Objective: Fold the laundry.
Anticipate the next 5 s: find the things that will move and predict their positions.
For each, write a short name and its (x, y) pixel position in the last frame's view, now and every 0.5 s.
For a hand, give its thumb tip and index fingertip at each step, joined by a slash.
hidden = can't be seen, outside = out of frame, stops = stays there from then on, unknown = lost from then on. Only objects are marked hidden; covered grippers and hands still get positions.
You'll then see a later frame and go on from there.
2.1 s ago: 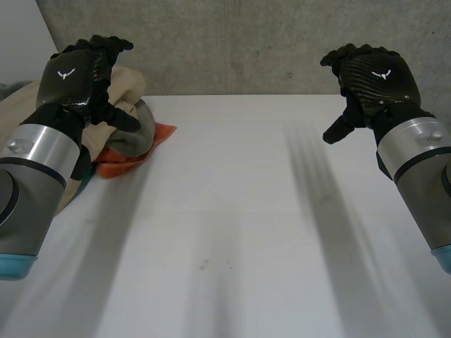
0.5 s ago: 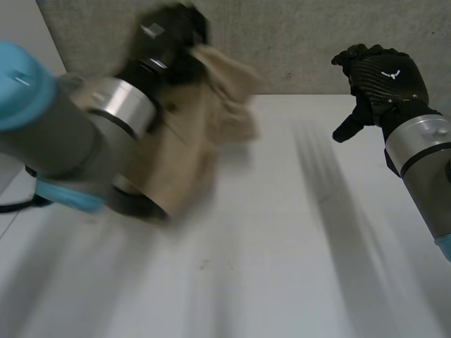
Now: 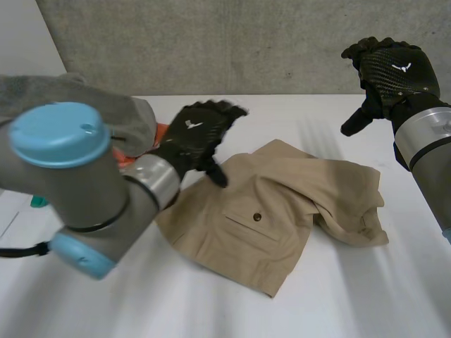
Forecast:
khaki shorts: (271, 211) (276, 211) (267, 185) (260, 176) (258, 194) (263, 194) (273, 192) (283, 190) (266, 187) (250, 60) (247, 182)
left robot hand: (224, 184)/(246, 113) (199, 229)/(207, 196) (273, 188)/(291, 142) (277, 176)/(299, 121) (179, 206)/(196, 150) (174, 219)/(192, 168) (187, 209)/(199, 169) (198, 195)/(203, 165) (174, 152)/(182, 126) (155, 37)/(159, 13) (179, 196)/(192, 150)
right robot hand: (345, 132)/(343, 56) (340, 143)/(335, 68) (375, 123)/(377, 47) (366, 145)/(362, 69) (293, 231)/(262, 157) (253, 244)/(232, 194) (286, 213)/(263, 167) (335, 176)/(305, 126) (344, 148)/(320, 111) (358, 62)/(343, 18) (328, 218)/(307, 186)

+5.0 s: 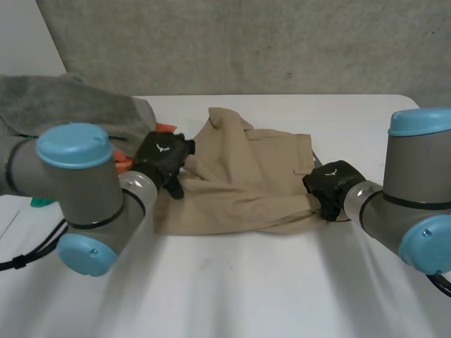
khaki shorts: (247, 182) (247, 182) (247, 182) (249, 182) (252, 182) (258, 211) (264, 217) (259, 179) (252, 203) (245, 227) (240, 246)
left robot hand: (179, 196)/(192, 150) (170, 260)/(188, 215) (165, 235)/(182, 200) (162, 218)/(176, 188) (157, 202)/(171, 173) (138, 262)/(162, 226) (151, 235)/(173, 202) (153, 150)/(167, 119) (143, 198)/(167, 153) (133, 245)/(168, 187) (139, 262)/(178, 200)
right robot hand: (328, 218)/(307, 186) (326, 219)/(306, 186) (327, 220)/(308, 187) (332, 223)/(312, 190) (340, 227)/(319, 195) (379, 264)/(343, 227) (380, 259)/(345, 216) (368, 153)/(348, 125) (372, 199)/(343, 168) (375, 245)/(338, 212) (377, 281)/(333, 246)

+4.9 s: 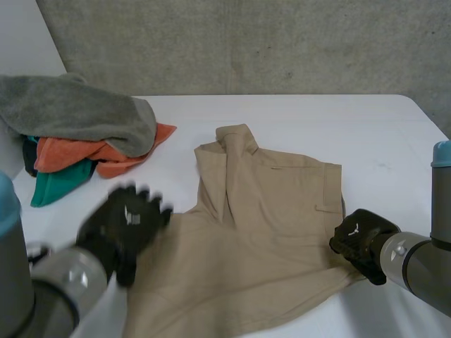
khaki shorts: (240, 246) (240, 246) (236, 238) (234, 234) (235, 229) (241, 218) (236, 254) (233, 239) (229, 238) (240, 250) (241, 232)
left robot hand: (125, 283)/(168, 214) (195, 177)/(221, 145) (163, 178)/(180, 150) (146, 182)/(164, 143) (154, 301)/(173, 248) (151, 327)/(168, 276) (133, 337)/(148, 326) (133, 254)/(158, 211) (137, 237)/(160, 196) (146, 285)/(181, 243) (149, 248)/(176, 198)
right robot hand: (378, 281)/(334, 246) (373, 281)/(331, 245) (374, 277)/(333, 238) (368, 270)/(329, 230) (350, 241)/(330, 208) (350, 227)/(341, 196) (392, 311)/(347, 270) (371, 277)/(342, 229) (330, 322)/(301, 278) (384, 284)/(341, 244) (365, 269)/(332, 228)

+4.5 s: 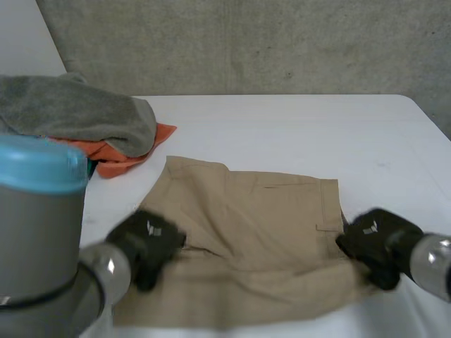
khaki shorts: (240, 250) (241, 232) (242, 213) (242, 201) (238, 198) (236, 204) (236, 209) (236, 212) (235, 214) (233, 215) (260, 193)
left robot hand: (146, 285)/(181, 243) (149, 248)/(176, 198) (152, 211)/(170, 153) (149, 188)/(160, 123) (136, 185)/(144, 117) (132, 176)/(138, 104) (180, 178)/(195, 113) (201, 211)/(222, 153) (194, 193)/(221, 130) (202, 196)/(240, 129) (205, 197)/(249, 128)
right robot hand: (384, 284)/(341, 244) (365, 269)/(332, 228) (345, 254)/(323, 211) (308, 245)/(287, 205) (246, 245)/(210, 214) (221, 232)/(183, 193) (278, 198)/(260, 136) (276, 218)/(261, 162) (289, 215)/(278, 157) (276, 239)/(269, 179) (290, 216)/(289, 172)

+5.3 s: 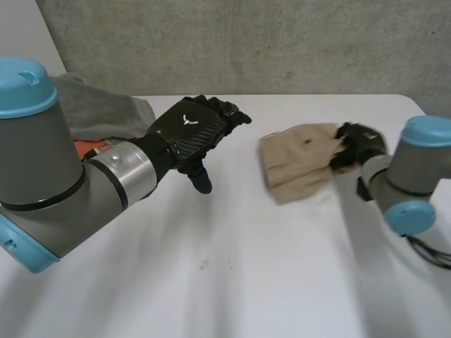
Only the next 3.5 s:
khaki shorts: (307, 161) (370, 150) (421, 142) stops
gray towel: (76, 114) (76, 114) (76, 114) (77, 114) (103, 107) (162, 124) (215, 187) (268, 250)
left robot hand: (206, 190)/(249, 120) (231, 187)/(280, 112) (226, 164)/(270, 85) (116, 113)/(129, 54) (106, 108)/(114, 77) (162, 110)/(172, 73) (153, 182)/(169, 145) (144, 255)/(166, 217)
right robot hand: (334, 165)/(338, 135) outside outside (357, 178)/(342, 118) (341, 231)/(315, 170) (353, 230)/(328, 171) (350, 255)/(321, 204) (347, 279)/(314, 237)

